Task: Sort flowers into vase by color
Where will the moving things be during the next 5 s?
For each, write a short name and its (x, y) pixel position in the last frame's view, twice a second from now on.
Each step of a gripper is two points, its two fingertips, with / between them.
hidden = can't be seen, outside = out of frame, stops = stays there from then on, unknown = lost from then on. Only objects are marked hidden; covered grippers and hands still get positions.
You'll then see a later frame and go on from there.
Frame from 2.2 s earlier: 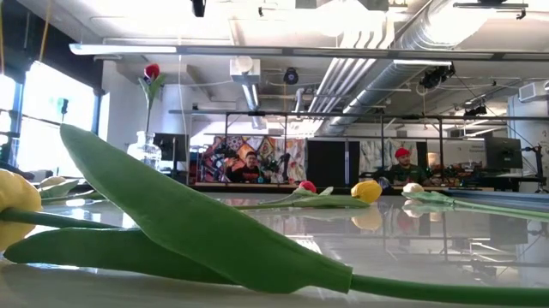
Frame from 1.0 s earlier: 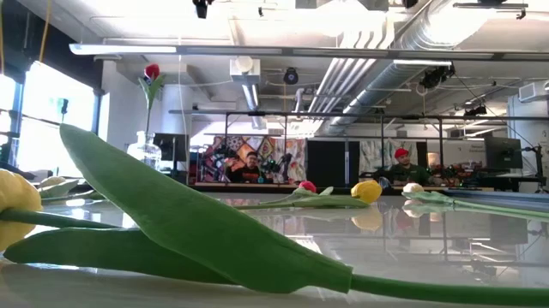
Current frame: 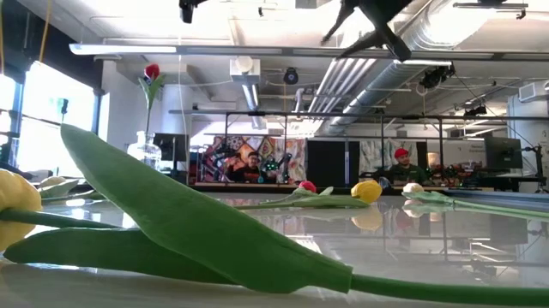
red tulip: (296, 194) (296, 194) (296, 194) (296, 194) (296, 194) (291, 194) (282, 133) (274, 45) (265, 11) (257, 5) (257, 4)
robot's left gripper: outside (230, 20)/(233, 3) (226, 25)/(229, 7) (217, 30)/(220, 12) (213, 35)/(217, 18) (213, 36)/(217, 20) (214, 34)/(218, 18) outside outside outside outside
robot's right gripper: (323, 48)/(335, 62) (330, 102)/(344, 111) (306, 150)/(321, 158) (290, 177)/(305, 182) (282, 197)/(298, 201) (294, 202)/(295, 202) (286, 144)/(286, 144) (269, 32)/(269, 32) outside outside outside

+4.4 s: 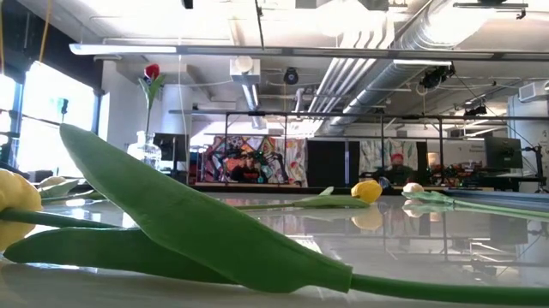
red tulip: (257, 5) (257, 4) (257, 4) (256, 4) (253, 5) (252, 5) (253, 5) (249, 8) (241, 11) (214, 13) (185, 21)

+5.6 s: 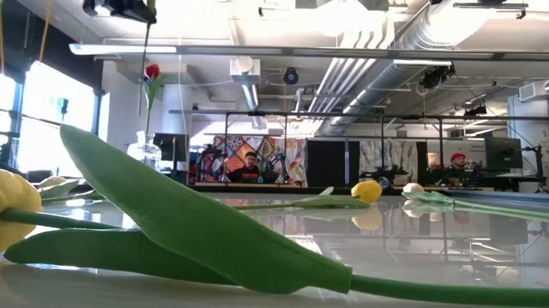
red tulip: (147, 36) (155, 57) (155, 60) (155, 62) (154, 80) (156, 98) (163, 106) stops
robot's left gripper: (157, 25)/(158, 25) (164, 44)/(165, 44) (166, 48)/(166, 48) (164, 47)/(164, 47) (165, 69)/(165, 69) (158, 95)/(164, 93) (154, 104)/(165, 100) (151, 70)/(161, 67) (175, 27)/(182, 20) outside outside

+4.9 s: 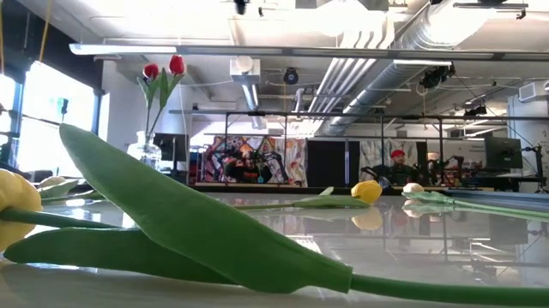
robot's right gripper: outside outside outside outside outside (378, 54)/(378, 54) (413, 98)/(413, 98) (454, 117)/(454, 117) outside outside outside

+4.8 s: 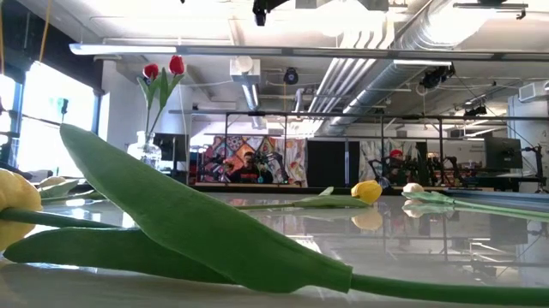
robot's left gripper: outside outside outside outside outside (307, 1)/outside (307, 3)/outside (305, 11)/outside stops

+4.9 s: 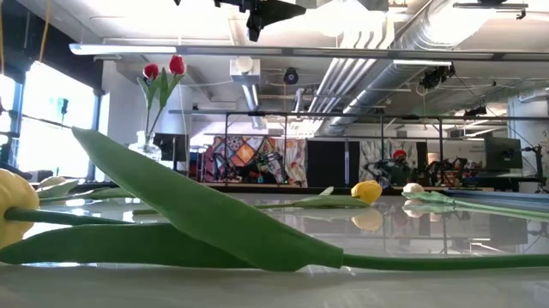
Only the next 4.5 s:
tulip with dark green stem: hidden hidden hidden (362, 10) (340, 10) (313, 8) (315, 7) (301, 7) (286, 7) (286, 7)
robot's left gripper: (305, 11)/outside (304, 13)/outside (303, 17)/outside outside outside outside outside outside outside outside

